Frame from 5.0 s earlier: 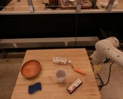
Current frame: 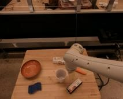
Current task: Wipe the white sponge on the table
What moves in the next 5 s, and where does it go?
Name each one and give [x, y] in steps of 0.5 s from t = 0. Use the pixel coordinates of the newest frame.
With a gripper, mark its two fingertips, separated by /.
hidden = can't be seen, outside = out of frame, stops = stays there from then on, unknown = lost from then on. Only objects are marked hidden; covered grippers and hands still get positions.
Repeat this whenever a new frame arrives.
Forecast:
robot's right gripper: [71, 78]/[65, 63] [66, 78]/[60, 64] [61, 79]/[54, 65] [59, 77]/[52, 64] [57, 77]/[50, 65] [54, 78]/[46, 66] [52, 78]/[44, 67] [51, 79]/[42, 69] [50, 81]/[40, 71] [49, 81]/[39, 72] [48, 82]/[37, 74]

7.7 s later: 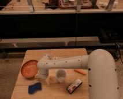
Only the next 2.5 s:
robot's right gripper: [47, 84]/[35, 78] [43, 86]/[33, 77] [41, 89]/[36, 76] [42, 90]/[37, 77] [42, 91]/[36, 79] [42, 92]/[36, 80]

